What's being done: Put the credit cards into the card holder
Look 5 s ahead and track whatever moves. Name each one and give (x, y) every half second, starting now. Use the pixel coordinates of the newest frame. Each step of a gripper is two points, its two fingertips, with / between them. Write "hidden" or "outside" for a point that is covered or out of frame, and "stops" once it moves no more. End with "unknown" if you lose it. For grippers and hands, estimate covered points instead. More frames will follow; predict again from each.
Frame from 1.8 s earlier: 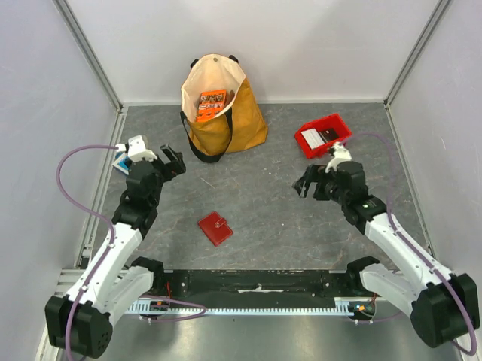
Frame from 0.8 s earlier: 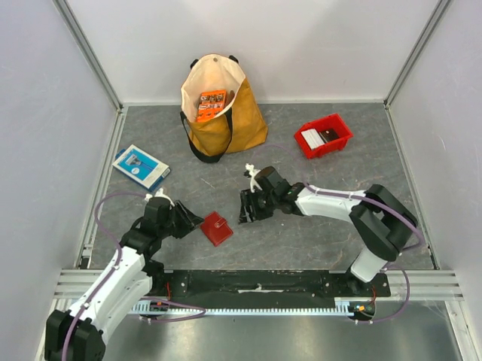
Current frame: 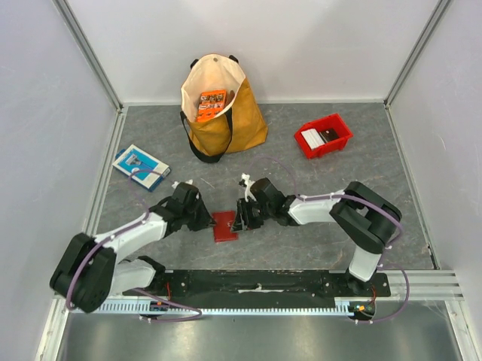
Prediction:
red card holder: (224, 226) (234, 217) (238, 213) (236, 213) (233, 214) (234, 214) (236, 215) (236, 216) (236, 216) (235, 219) (234, 224)
robot's left gripper: (214, 223)/(215, 223) (220, 207)/(231, 206) (217, 226)/(228, 223) (220, 220)/(231, 217) (220, 215)/(231, 213) (221, 217)/(232, 215) (224, 217)/(232, 216) (229, 216)/(229, 216) stops
robot's right gripper: (232, 231)/(236, 230) (249, 224)/(256, 222) (239, 201)/(249, 198) (242, 219)/(250, 217) (234, 231)/(240, 228) (238, 204)/(242, 201) (241, 215)/(245, 212) (243, 217)/(245, 215) (243, 217)/(243, 217) (240, 226)/(240, 226) (238, 240)/(238, 240)

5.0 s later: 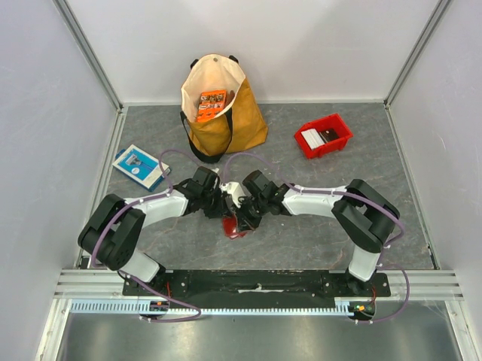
red bin with cards: (323, 135) (323, 135) (323, 135) (323, 135) (323, 135) (323, 135) (323, 135) (323, 135) (321, 141) (320, 154) (307, 173)
black credit card: (320, 137) (320, 137) (320, 137) (320, 137) (320, 137) (320, 137) (320, 137) (320, 137) (320, 142) (320, 155) (308, 175)
robot's left gripper: (231, 216)/(231, 216) (234, 219)/(234, 219) (228, 219)/(228, 219) (224, 225)/(228, 224) (219, 229)/(229, 225) (215, 223)/(227, 219) stops
robot's right gripper: (238, 233)/(238, 233) (242, 253)/(244, 251) (252, 253)/(255, 251) (245, 224)/(251, 223) (261, 185)/(273, 185) (314, 134)/(330, 143) (329, 135)/(340, 146) (331, 140)/(336, 146) (330, 146)/(332, 148) (330, 161)/(332, 163) (319, 182)/(321, 184)

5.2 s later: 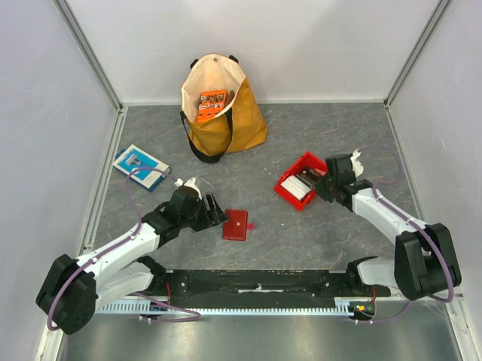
red bin with cards: (301, 180) (293, 189) (293, 189) (295, 190) (296, 190) (300, 189) (300, 187) (298, 188) stops
black credit card: (302, 182) (294, 191) (294, 191) (294, 191) (294, 192) (297, 190) (296, 189) (293, 189) stops
robot's left gripper: (213, 223)/(227, 218) (212, 224)/(228, 219) (220, 222)/(236, 218) (256, 214)/(268, 212) (272, 211)/(279, 208) (277, 205)/(284, 202) (274, 201)/(280, 198) (265, 198)/(274, 195) (258, 204)/(266, 202) stops
robot's right gripper: (313, 188)/(315, 189) (302, 195)/(305, 199) (300, 177)/(319, 185) (287, 178)/(305, 176) (282, 184)/(299, 182) (281, 189)/(297, 189) (280, 186)/(294, 187) (279, 186)/(292, 188) (280, 187)/(292, 188) (282, 185)/(293, 186) (282, 183)/(297, 185)

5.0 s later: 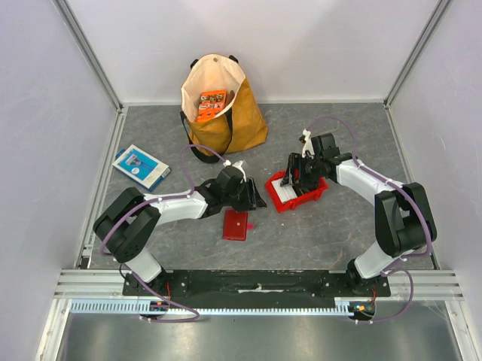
black credit card: (292, 189) (292, 189) (291, 189) (290, 189) (291, 187) (291, 187) (290, 188) (291, 183) (283, 174) (261, 210) (252, 221)
robot's left gripper: (257, 207)/(265, 205) (260, 209)/(268, 207) (264, 206)/(272, 204) (264, 206)/(272, 205) (264, 207)/(272, 205) (264, 207)/(272, 205) (263, 208)/(271, 206) (254, 207)/(266, 205) (219, 198)/(239, 193) (197, 217)/(217, 211) (213, 220)/(213, 220)
robot's right gripper: (282, 184)/(296, 186) (279, 184)/(293, 185) (279, 185)/(288, 186) (282, 186)/(285, 186) (288, 184)/(288, 184) (290, 186)/(291, 186) (290, 190)/(290, 190) (293, 182)/(293, 182) (280, 171)/(280, 171) (253, 217)/(253, 217) (251, 217)/(251, 217)

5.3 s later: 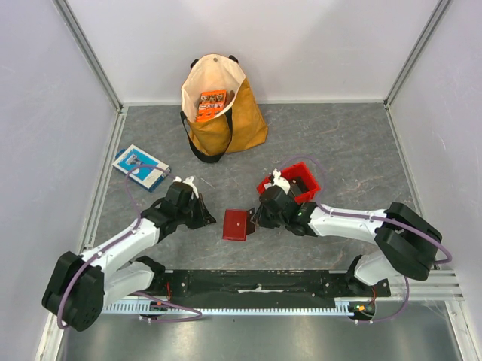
red card holder: (235, 225) (234, 225) (237, 224) (232, 226) (225, 228) (224, 229) (226, 228) (228, 228) (229, 228) (231, 228) (233, 229)
black credit card: (250, 221) (249, 221) (237, 220) (230, 226) (227, 228) (226, 226) (233, 222) (249, 220) (252, 222) (247, 221) (236, 224)
robot's left gripper: (215, 220)/(215, 220) (220, 223)/(220, 223) (224, 227)/(224, 227) (221, 228)/(221, 228) (201, 224)/(213, 220) (198, 229)/(211, 224) (202, 233)/(207, 232) (208, 231)/(208, 231) (208, 231)/(208, 231) (210, 232)/(210, 232) (213, 232)/(213, 232)
robot's right gripper: (253, 219)/(253, 219) (251, 219)/(251, 219) (240, 219)/(240, 219) (231, 226)/(231, 226) (228, 227)/(228, 227) (228, 226)/(228, 226) (238, 215)/(238, 215) (251, 218)/(251, 218) (257, 220)/(257, 220) (251, 222)/(251, 222) (231, 223)/(231, 223)

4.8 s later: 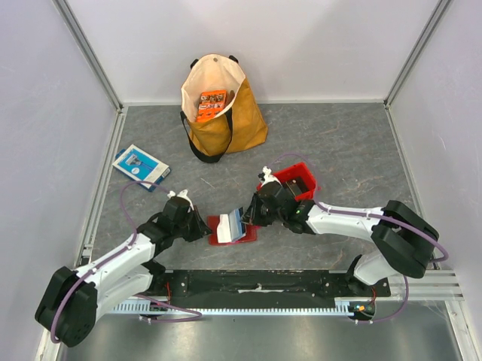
black credit card: (242, 220) (230, 229) (239, 227) (242, 227) (242, 226) (237, 222) (230, 219) (224, 218) hidden hidden hidden
robot's right gripper: (241, 220)/(241, 220) (232, 227)/(232, 227) (243, 226)/(243, 226) (245, 225)/(245, 225) (242, 224)/(242, 224) (242, 204)/(242, 204) (231, 216)/(231, 216) (228, 216)/(228, 216) stops

